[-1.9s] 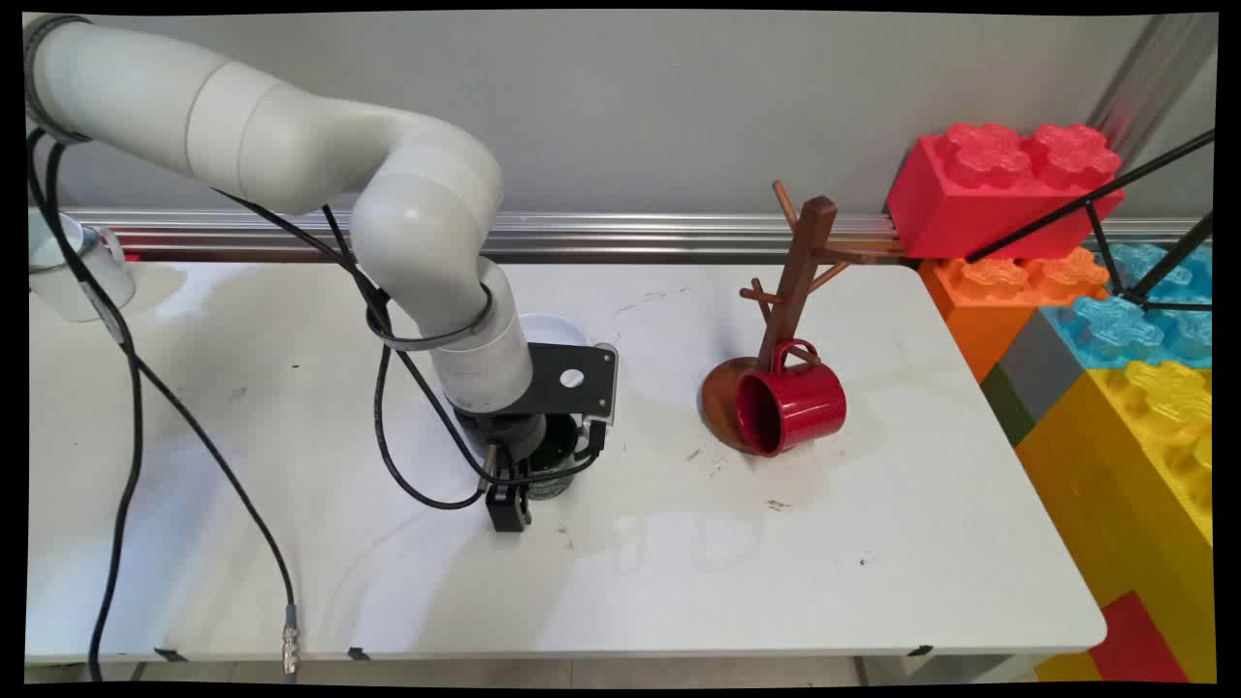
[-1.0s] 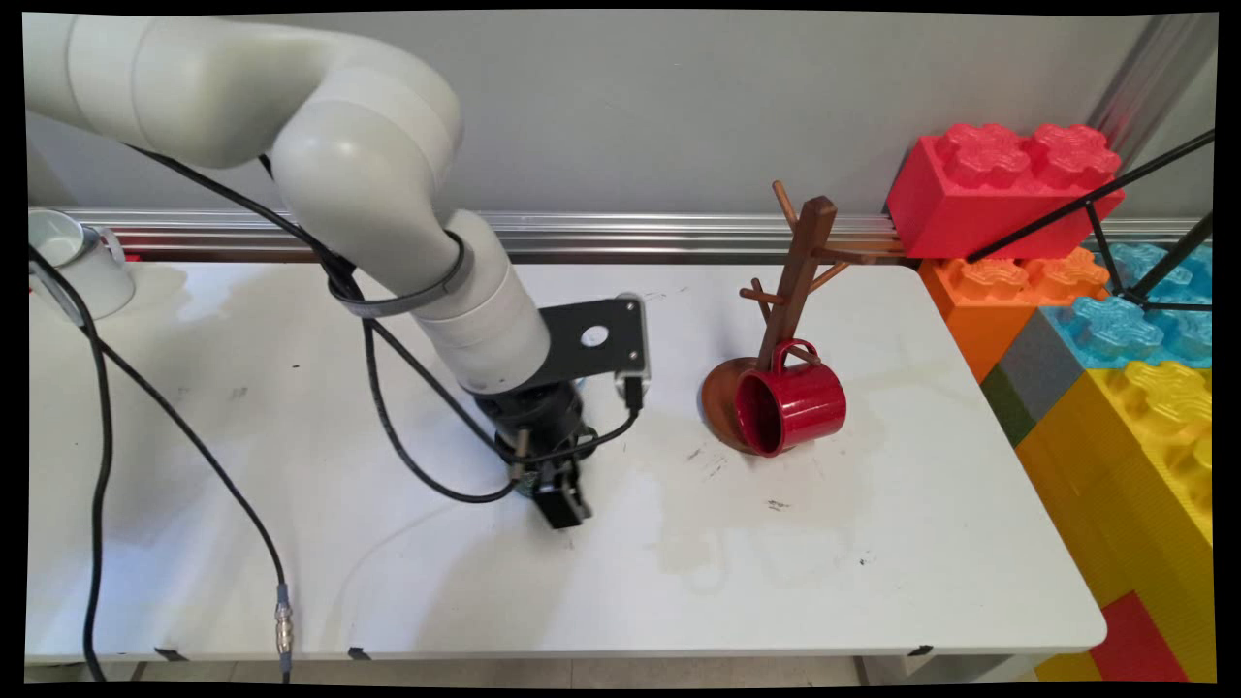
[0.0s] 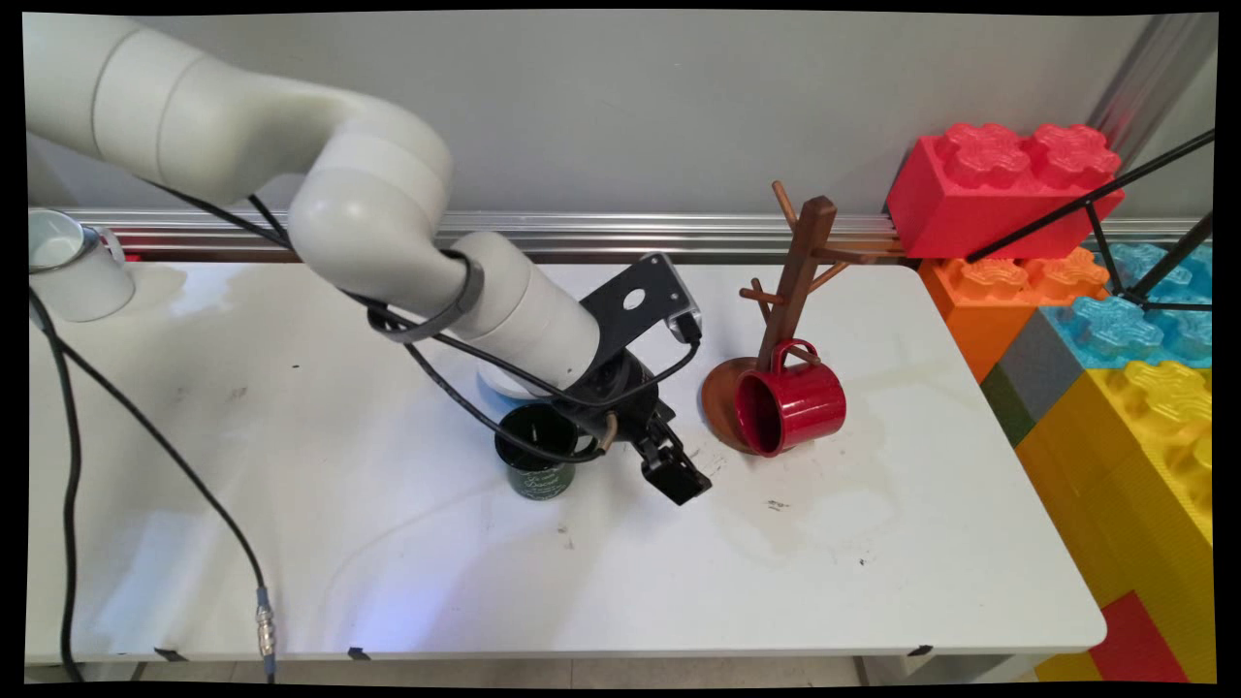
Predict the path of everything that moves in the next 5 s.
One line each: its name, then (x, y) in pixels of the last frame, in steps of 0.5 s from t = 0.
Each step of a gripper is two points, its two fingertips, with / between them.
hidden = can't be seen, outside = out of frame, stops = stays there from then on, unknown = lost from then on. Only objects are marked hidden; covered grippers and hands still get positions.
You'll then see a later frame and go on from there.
black two-finger gripper: (698, 493)/(677, 407) (720, 500)/(695, 417) (739, 502)/(711, 421) (753, 495)/(722, 418) (768, 484)/(735, 409) (785, 459)/(752, 393) (804, 437)/(771, 379) (819, 424)/(786, 374) (826, 418)/(793, 377) (818, 415)/(795, 387) (811, 413)/(796, 398)

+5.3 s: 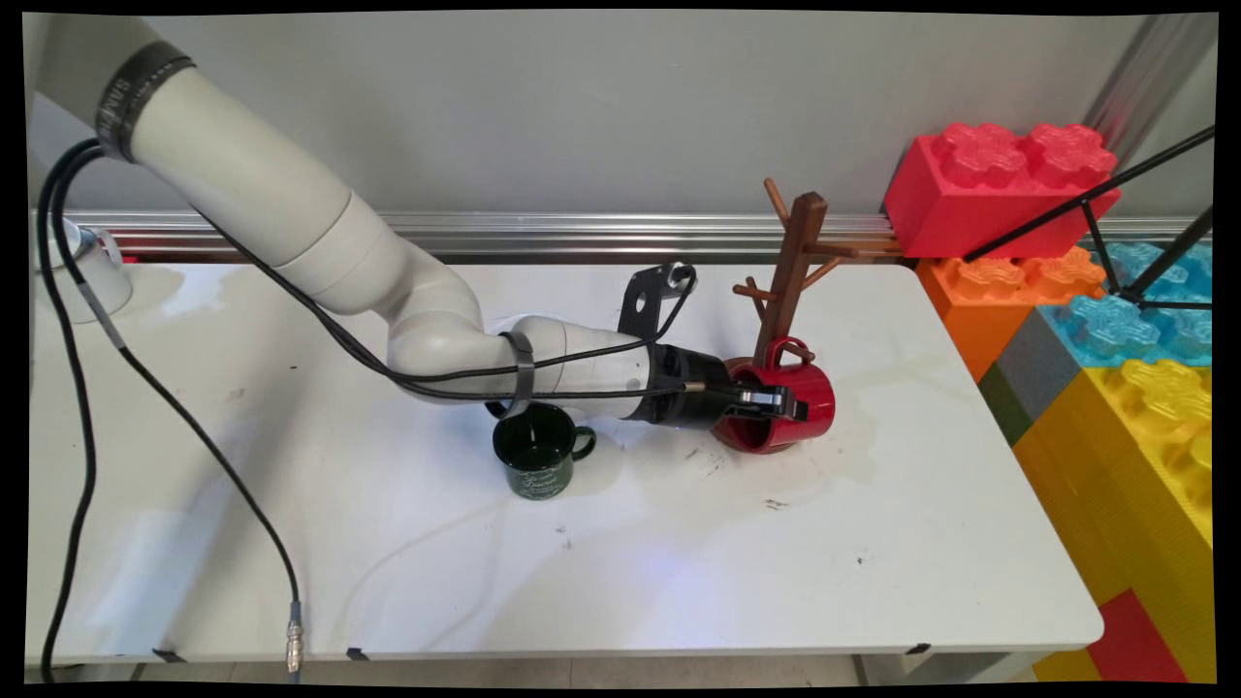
red mug: (779, 403) (786, 405) (808, 412) (831, 423) (847, 440) (842, 445) (822, 441) (788, 422) (753, 409) (709, 432) (681, 458)
black two-finger gripper: (807, 411)/(797, 403) (810, 414)/(801, 405) (831, 422)/(821, 413) (855, 433)/(845, 425) (873, 452)/(861, 442) (873, 460)/(861, 450) (853, 463)/(841, 452) (817, 451)/(807, 441) (779, 438)/(769, 428) (741, 468)/(733, 453) (715, 496)/(709, 478)

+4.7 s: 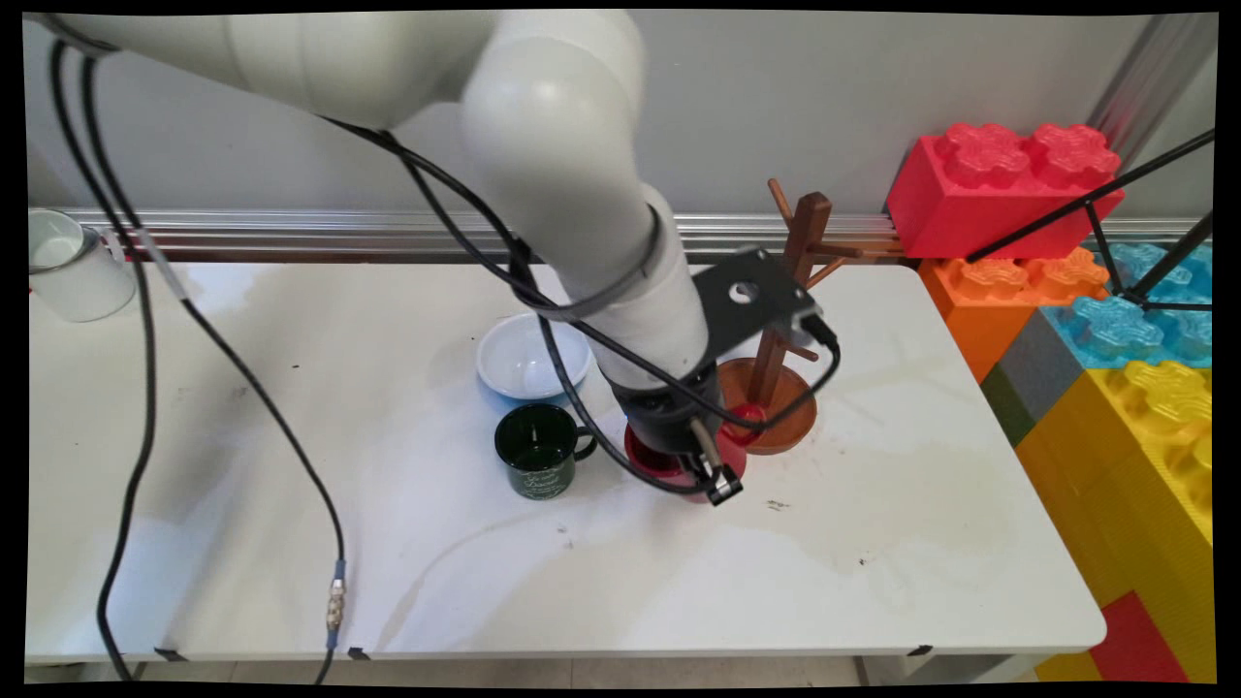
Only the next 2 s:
red mug: (688, 446) (674, 469) (671, 479) stops
black two-finger gripper: (723, 485)/(716, 467) (709, 506)/(703, 487) (708, 513)/(703, 494) (709, 521)/(704, 494) (706, 545)/(694, 474)

